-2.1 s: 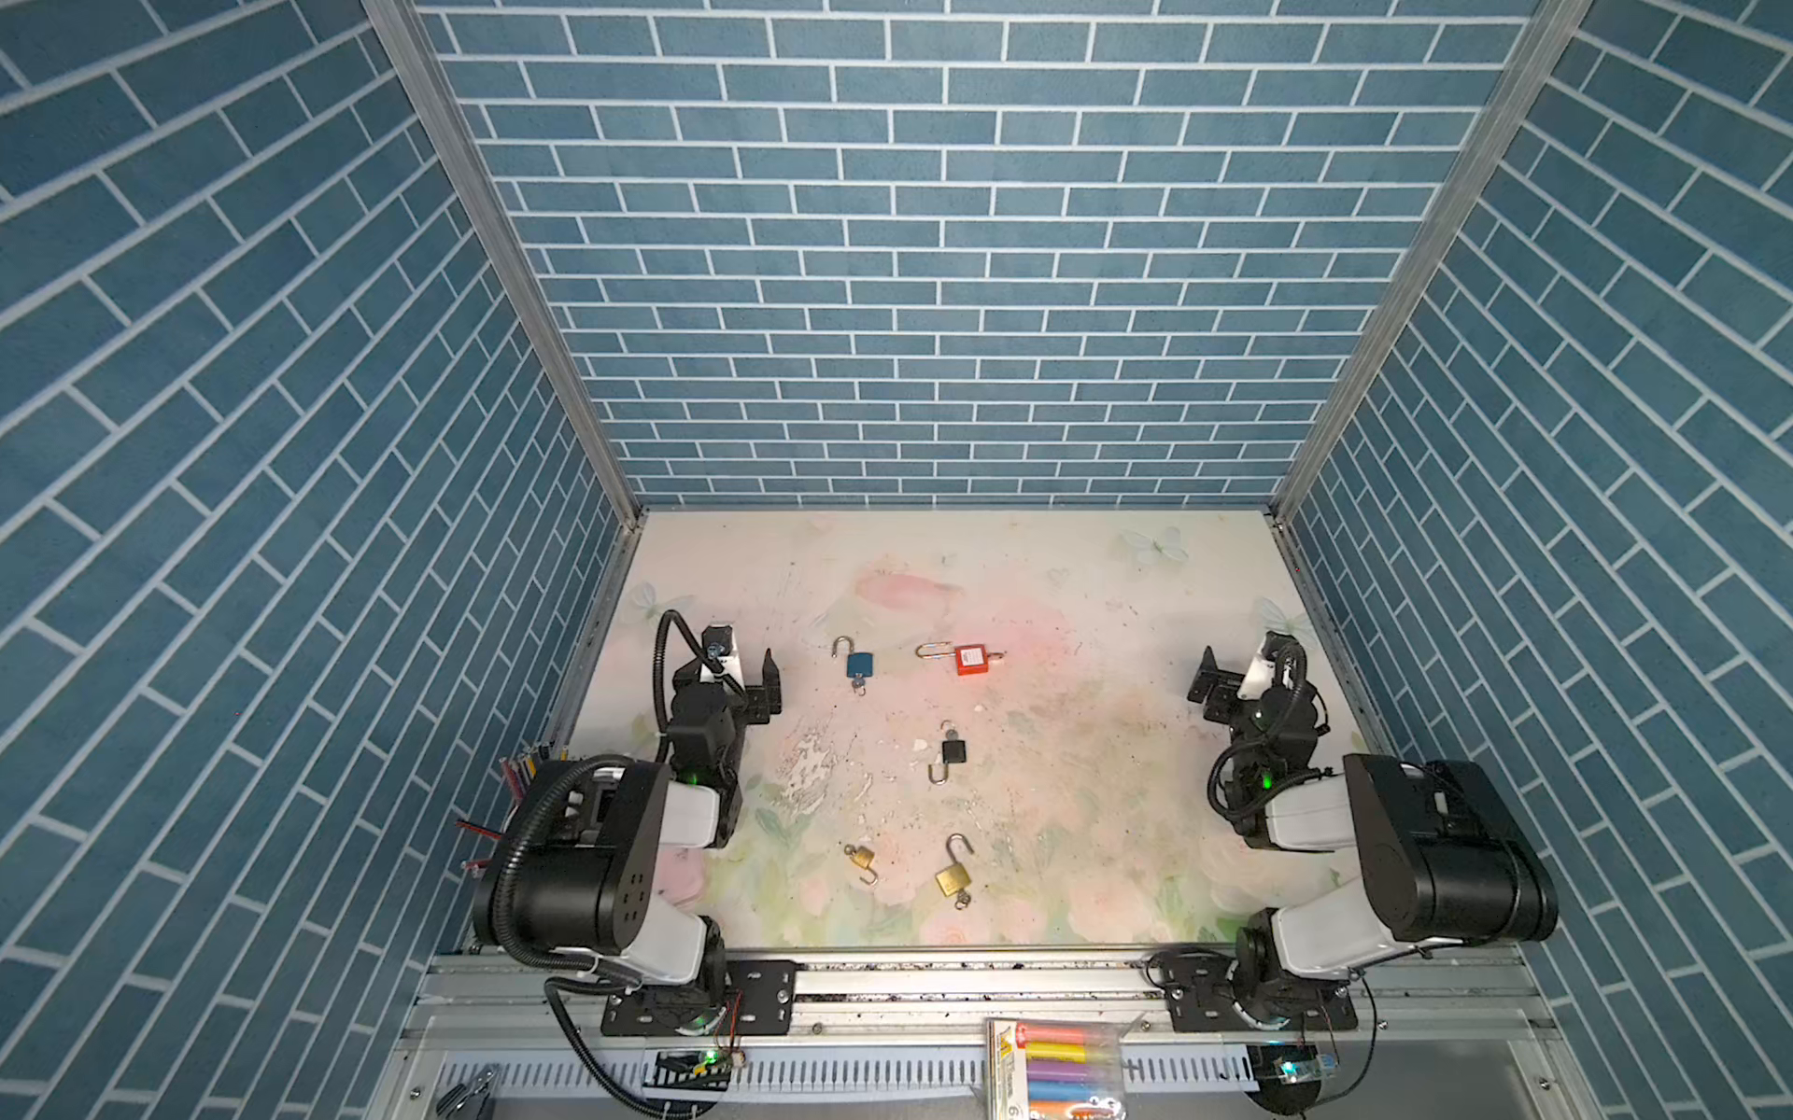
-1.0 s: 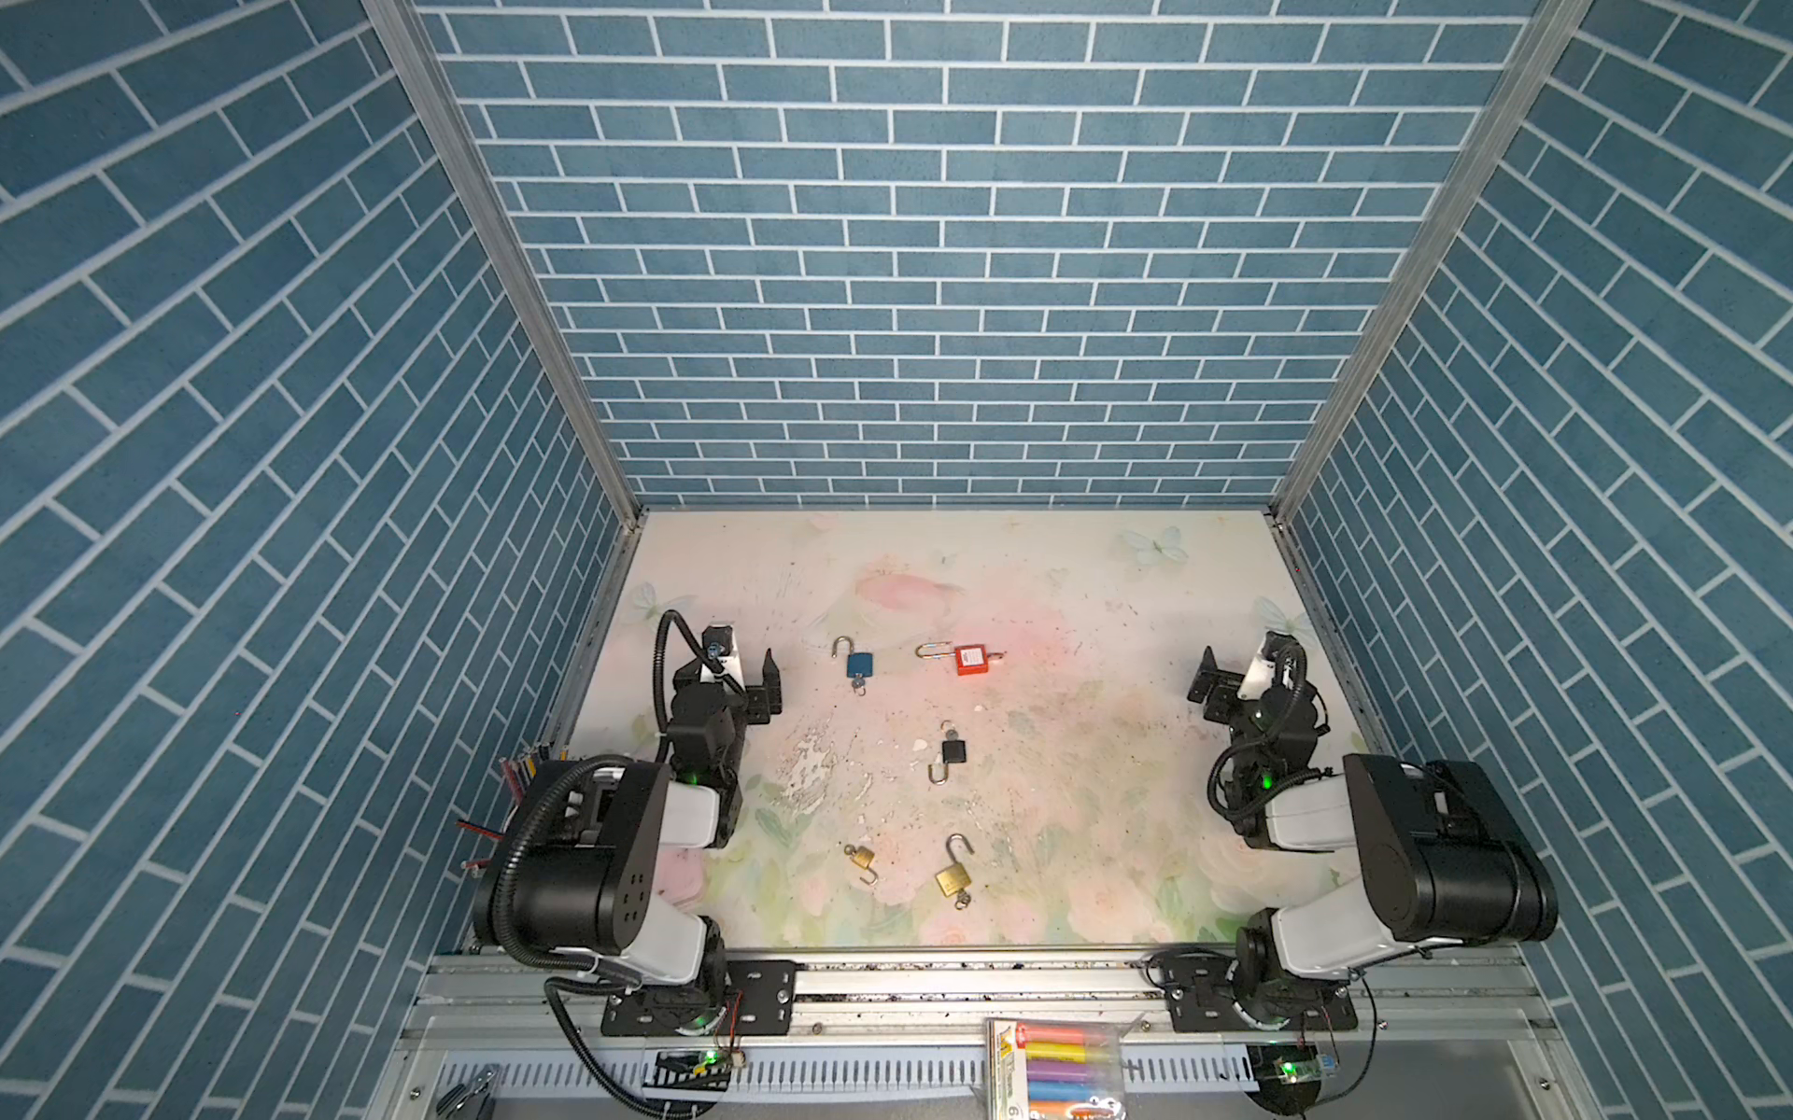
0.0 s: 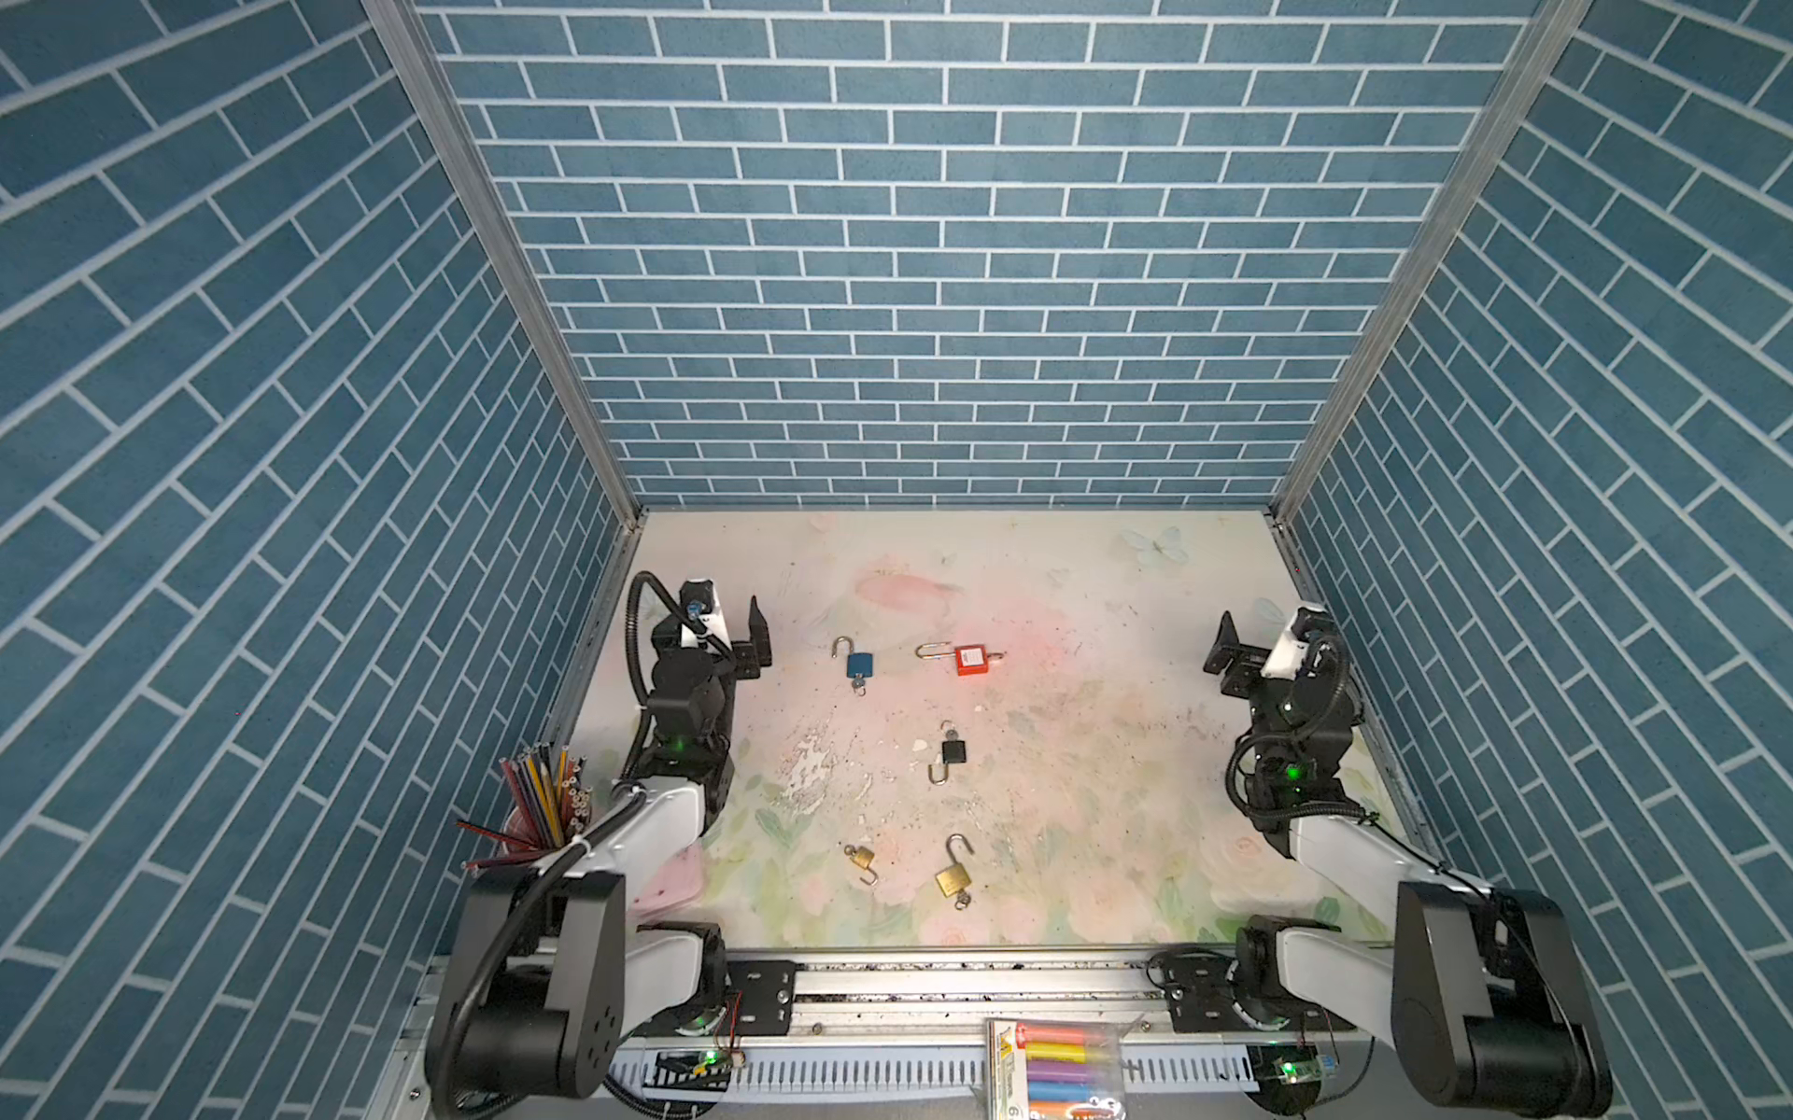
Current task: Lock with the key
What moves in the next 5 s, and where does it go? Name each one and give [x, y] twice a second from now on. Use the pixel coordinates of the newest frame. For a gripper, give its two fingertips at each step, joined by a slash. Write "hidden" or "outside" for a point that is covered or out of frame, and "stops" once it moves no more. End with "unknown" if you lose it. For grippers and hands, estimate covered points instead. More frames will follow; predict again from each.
robot's left gripper: [689, 604]/[754, 601] [633, 519]/[707, 504] [670, 503]/[739, 491] [750, 538]/[812, 523] [835, 592]/[898, 588] [849, 635]/[908, 633] [835, 648]/[890, 644] [823, 660]/[876, 657] [833, 661]/[878, 659] [844, 662]/[880, 662] [850, 663]/[873, 662]
robot's right gripper: [1229, 616]/[1303, 631] [1276, 502]/[1343, 534] [1253, 548]/[1288, 581] [1215, 556]/[1244, 580] [1066, 590]/[1111, 585] [995, 655]/[1038, 626] [931, 725]/[970, 680] [920, 756]/[956, 703] [922, 747]/[960, 695] [924, 738]/[964, 686] [931, 727]/[974, 678]

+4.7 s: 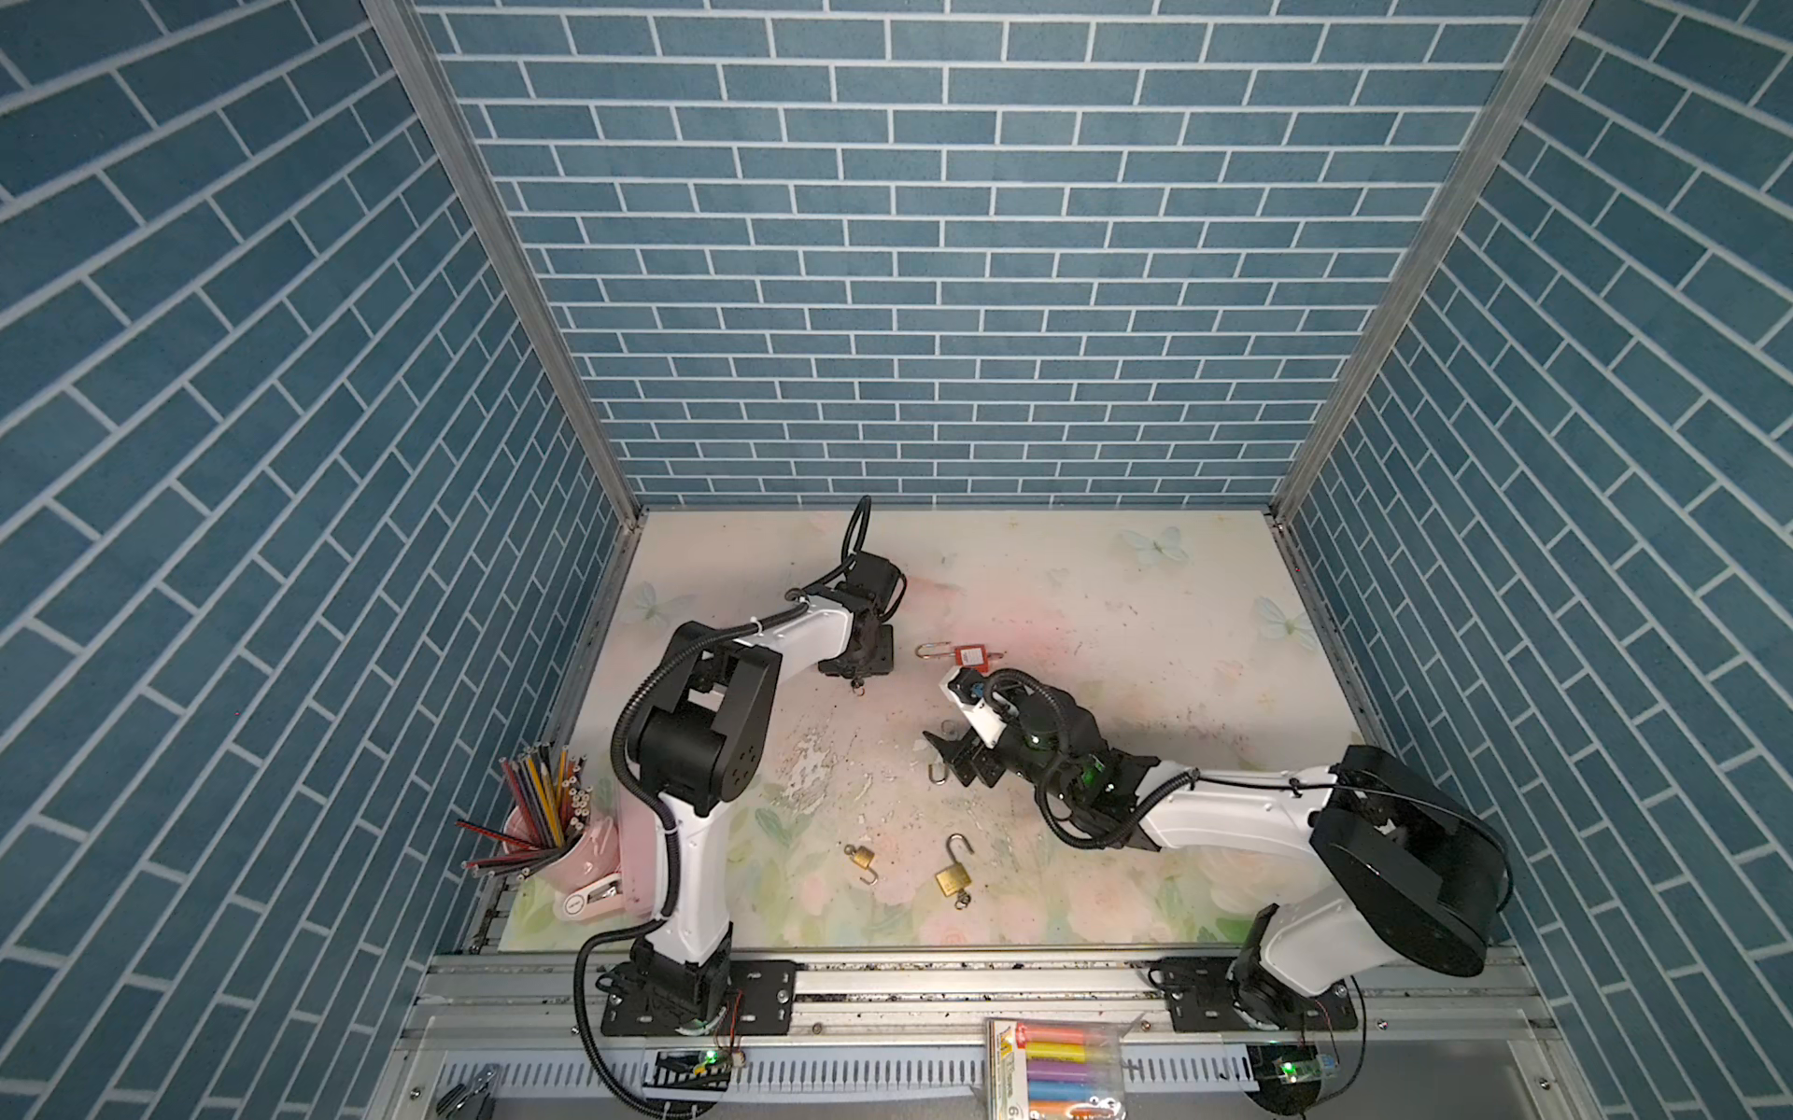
blue padlock: hidden hidden hidden [1015, 715] [1021, 726] [1023, 724] [1012, 691] [1005, 680] stops
robot's left gripper: [847, 663]/[876, 662] [856, 662]/[879, 663] [921, 573]/[945, 586] [981, 680]/[988, 709] [997, 688]/[1001, 717] [1002, 684]/[1006, 714] [994, 667]/[1001, 697] [993, 674]/[1000, 704] [993, 673]/[1000, 703] [992, 659]/[1000, 688] [988, 655]/[999, 684]
robot's right gripper: [926, 734]/[966, 683] [935, 705]/[983, 661] [1058, 592]/[1114, 577] [1043, 611]/[1089, 596] [1024, 647]/[1064, 634] [1017, 664]/[1053, 654] [1036, 650]/[1070, 636] [1024, 674]/[1041, 662] [1017, 683]/[1023, 677] stops

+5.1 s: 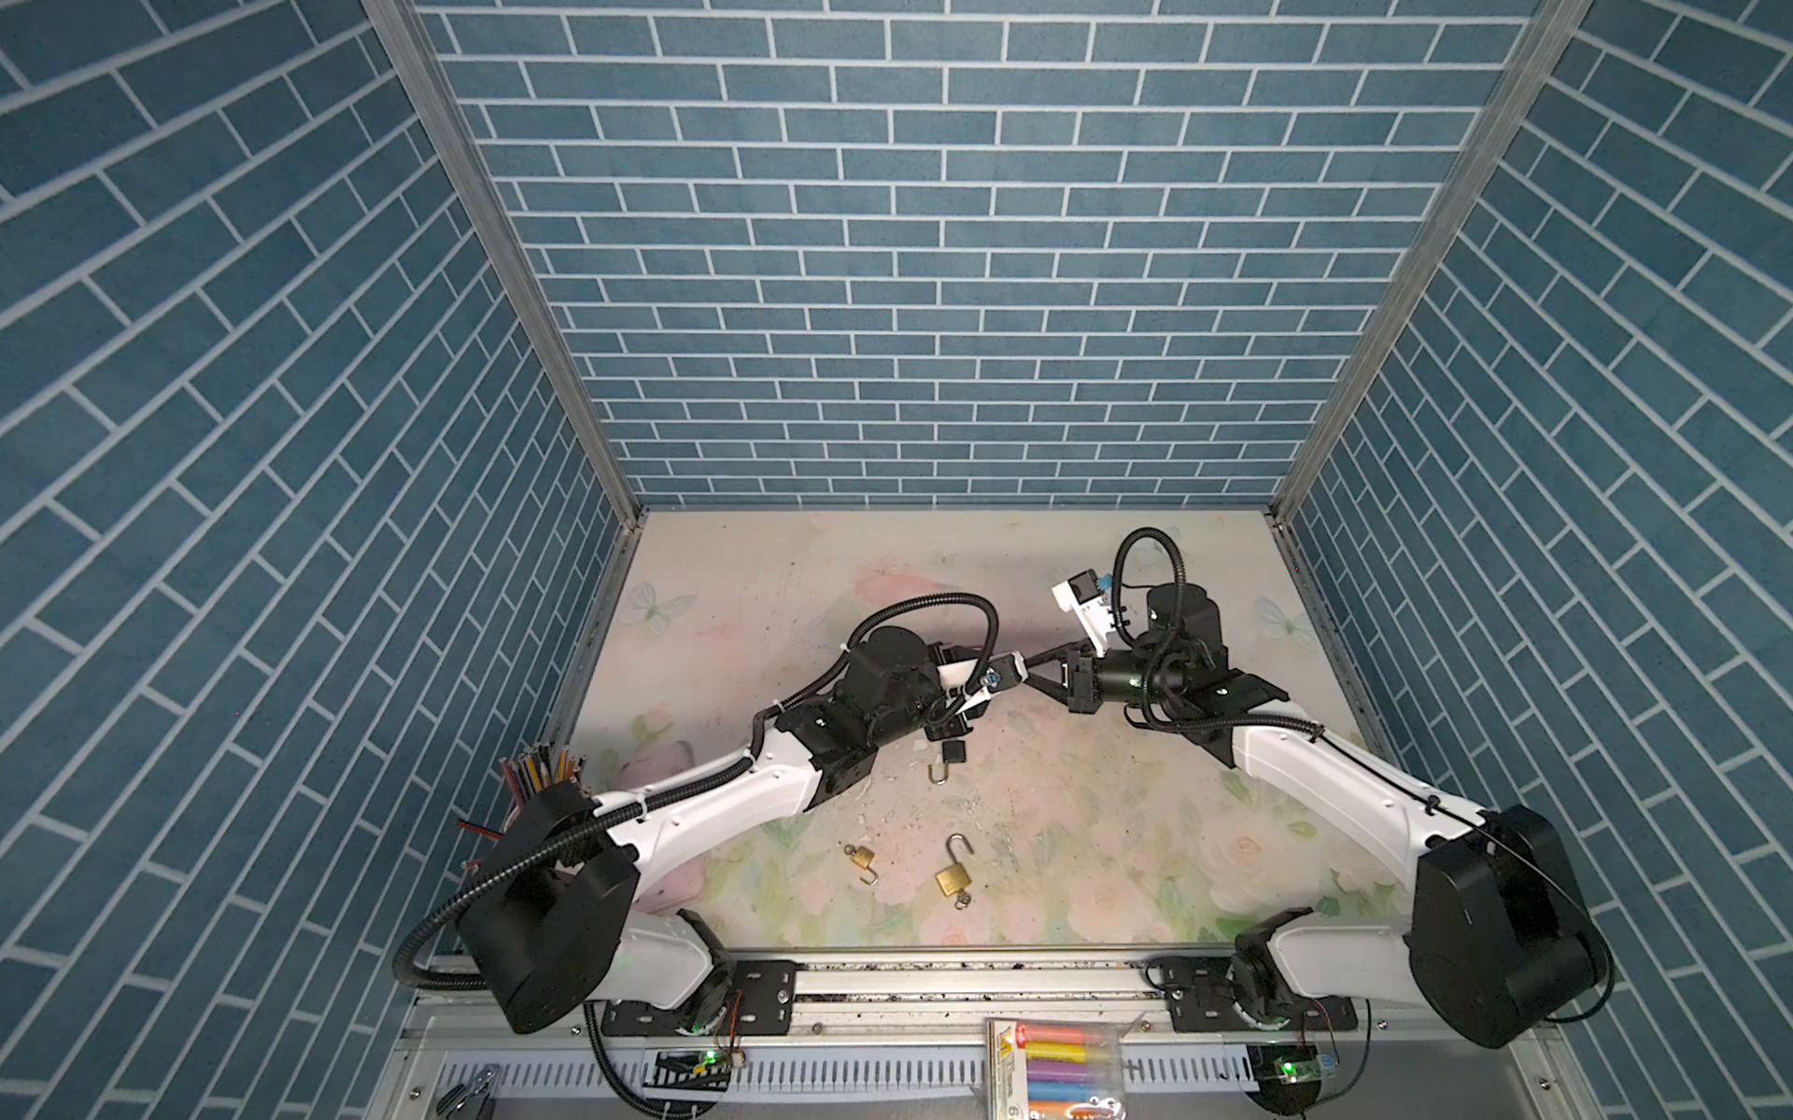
robot's left gripper: [988, 654]/[998, 683] [983, 653]/[995, 681] [981, 647]/[992, 674] [976, 650]/[988, 676] [974, 658]/[985, 684] [989, 666]/[999, 694] [998, 690]/[1005, 720] [996, 695]/[1002, 725] [995, 690]/[1001, 720] stops

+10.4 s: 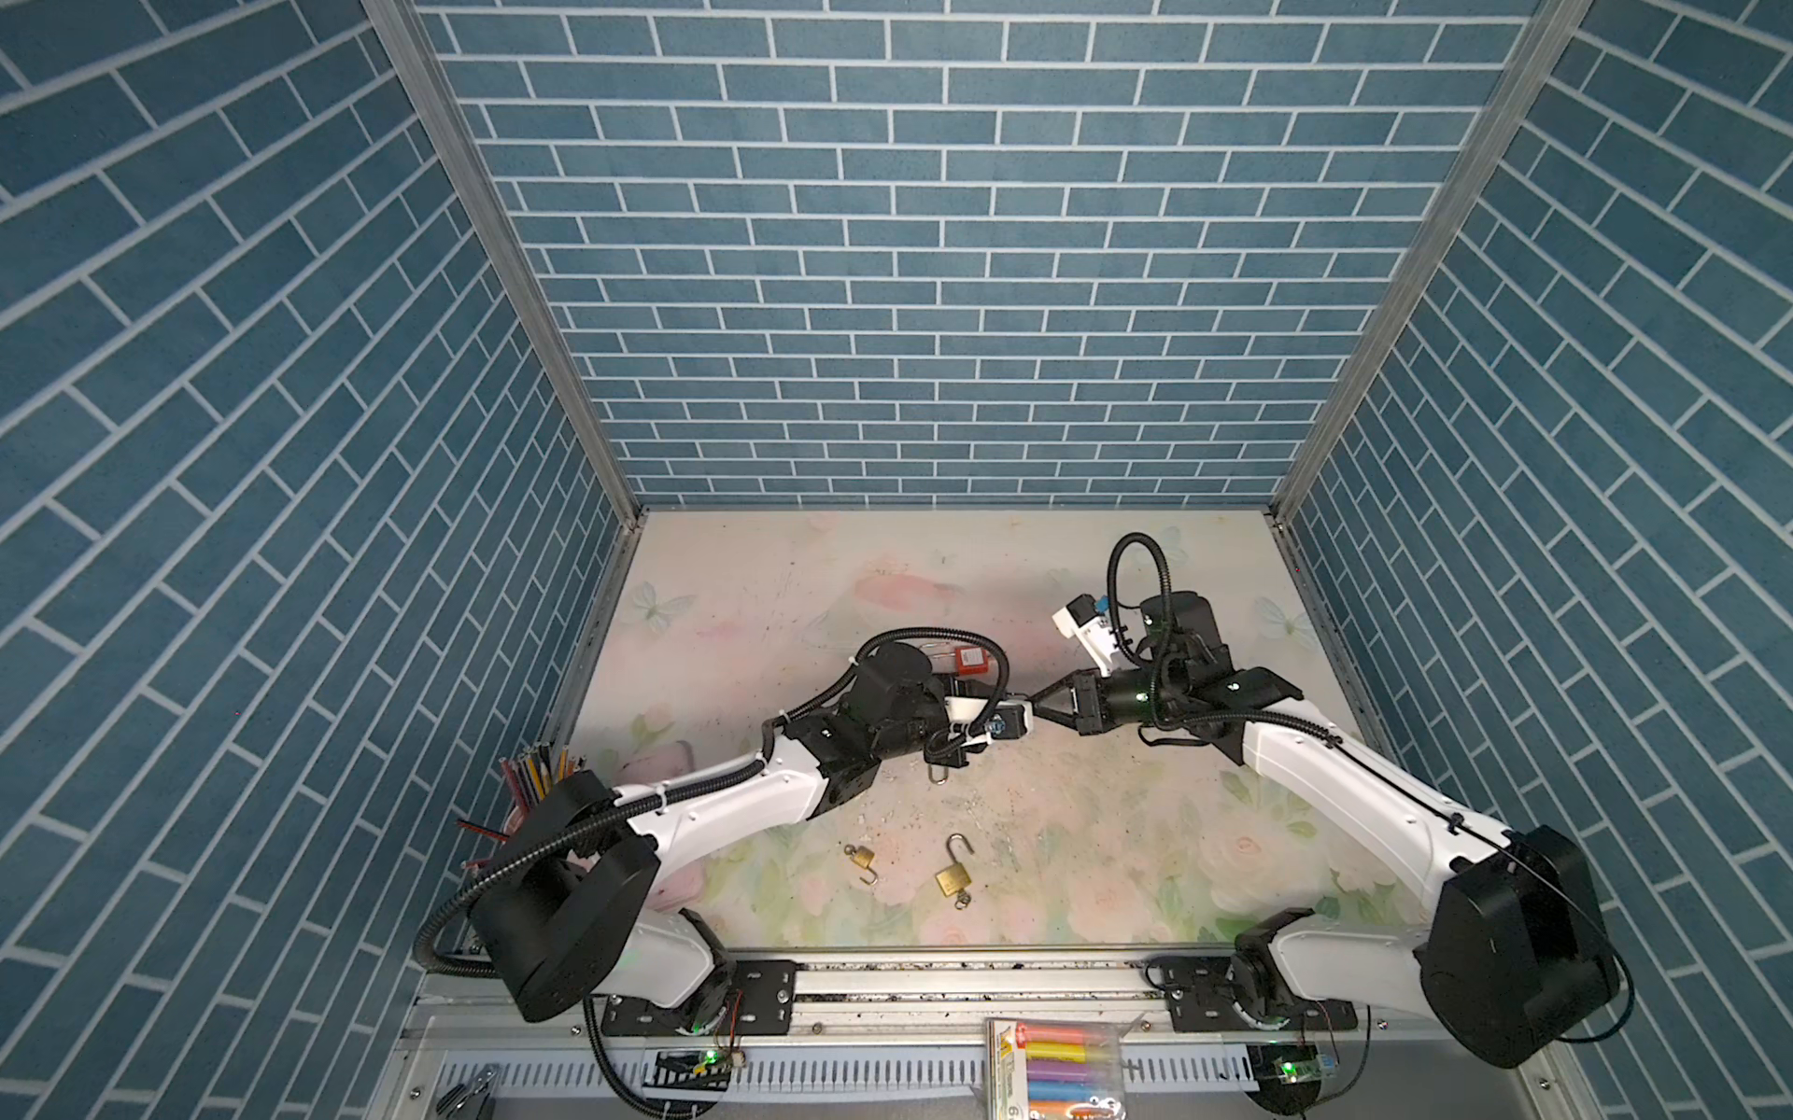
blue padlock: [1011, 720] [1010, 718] [1010, 712] [1011, 703] [1011, 695] [1011, 683] [975, 650] [877, 608] [879, 629] [881, 651] [883, 664]
small silver key: hidden hidden hidden hidden hidden hidden hidden [888, 641] [890, 656] [892, 671] [894, 680]
robot's left gripper: [1003, 691]/[1006, 721] [998, 685]/[1002, 715] [993, 690]/[998, 719] [992, 690]/[996, 718] [986, 686]/[992, 714] [991, 671]/[1001, 698] [962, 651]/[982, 673] [873, 614]/[893, 607] [879, 658]/[893, 641] stops
robot's right gripper: [1026, 707]/[1027, 706] [1018, 702]/[1019, 702] [1009, 707]/[1011, 707] [1003, 706]/[1004, 706] [993, 703]/[994, 703] [1005, 681]/[1007, 680] [1026, 630]/[1040, 624] [1015, 617]/[1036, 607] [943, 647]/[962, 637] [907, 663]/[920, 659] [892, 671]/[901, 668]

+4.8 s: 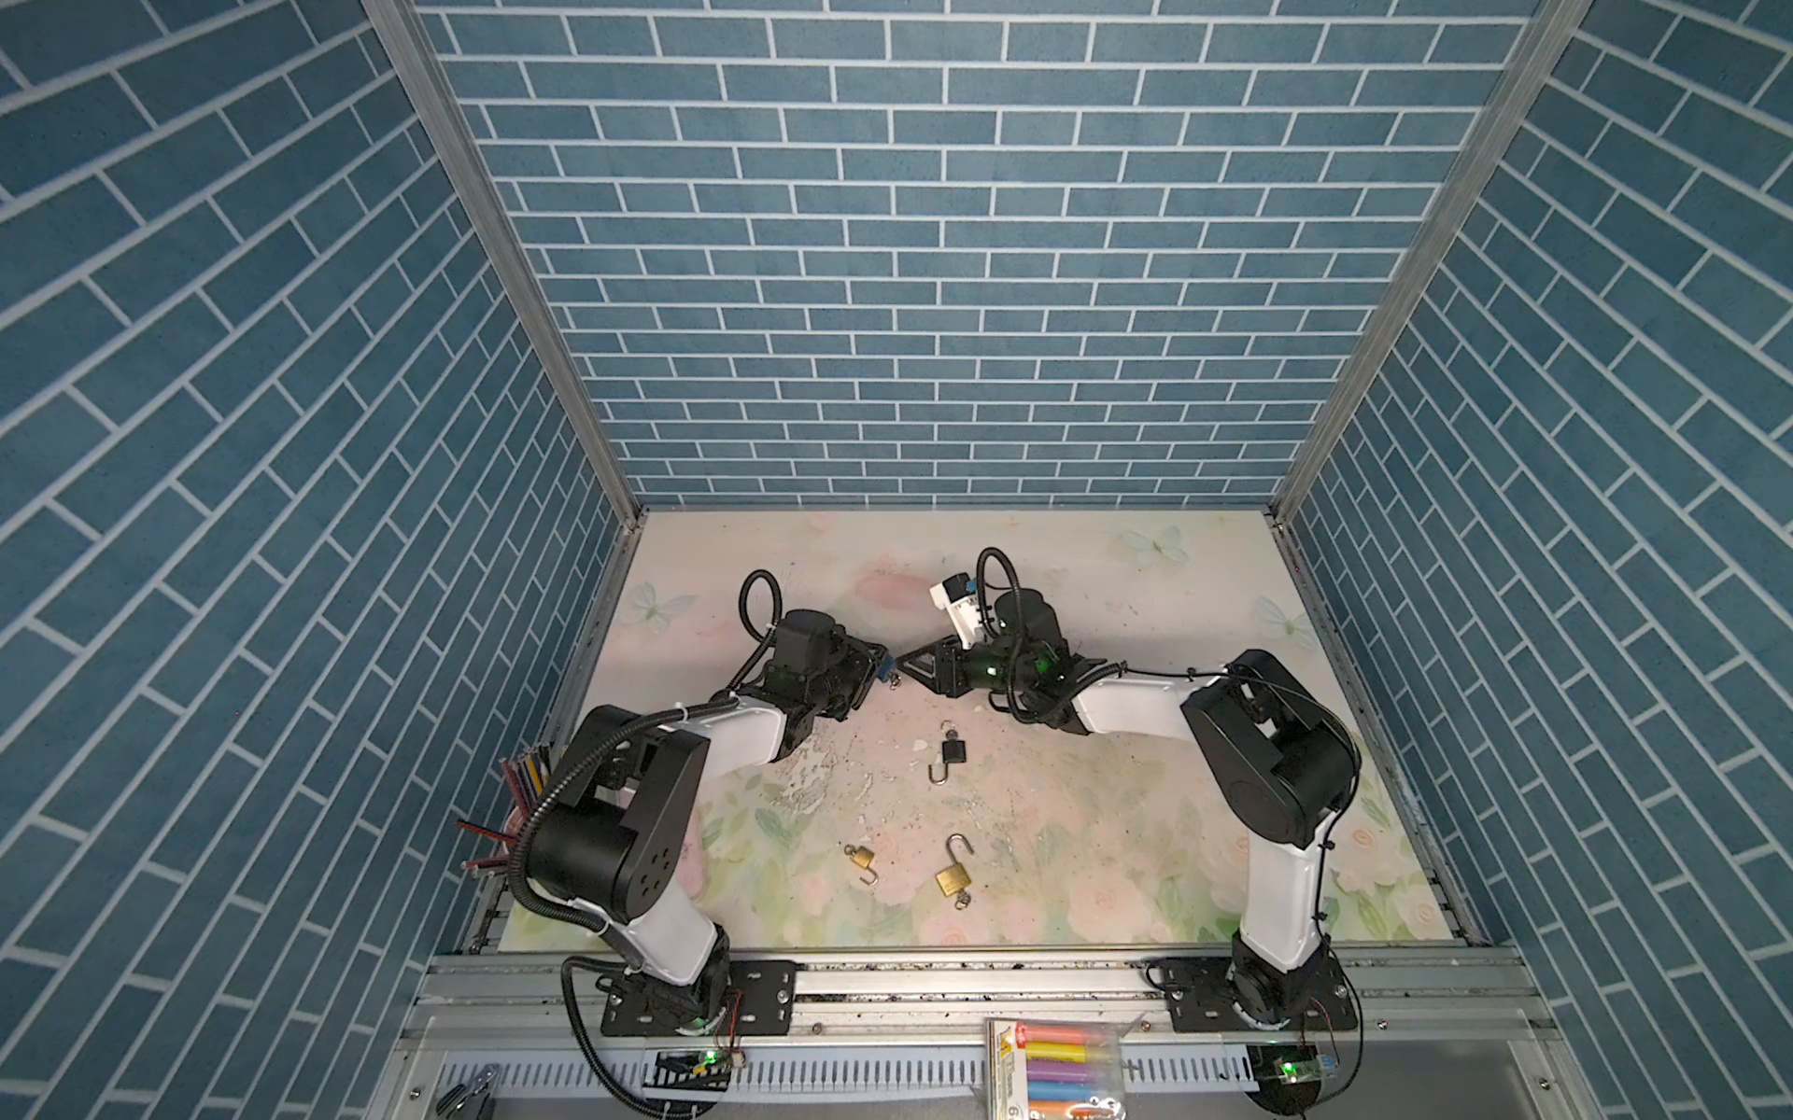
blue padlock: [883, 664] [883, 664] [882, 664] [880, 666] [876, 666] [861, 660] [841, 650] hidden hidden hidden [843, 776]
small silver key: [894, 680] [894, 680] [893, 681] [891, 683] [891, 684] [893, 692] [901, 701] [914, 704] [914, 716] [906, 733] [898, 750]
robot's left gripper: [874, 669]/[884, 649] [874, 669]/[884, 648] [875, 671]/[884, 651] [873, 675]/[882, 655] [869, 675]/[878, 655] [866, 677]/[875, 657] [827, 636]/[836, 615] [834, 718]/[856, 705] [837, 778]/[863, 773] [827, 778]/[864, 773] [788, 691]/[837, 680]
robot's right gripper: [896, 663]/[906, 659] [890, 684]/[898, 681] [888, 681]/[897, 677] [886, 677]/[891, 675] [886, 678]/[888, 678] [887, 681]/[887, 681] [906, 708]/[907, 708] [917, 698]/[917, 698] [924, 713]/[925, 713] [925, 718]/[925, 717] [911, 745]/[912, 745]

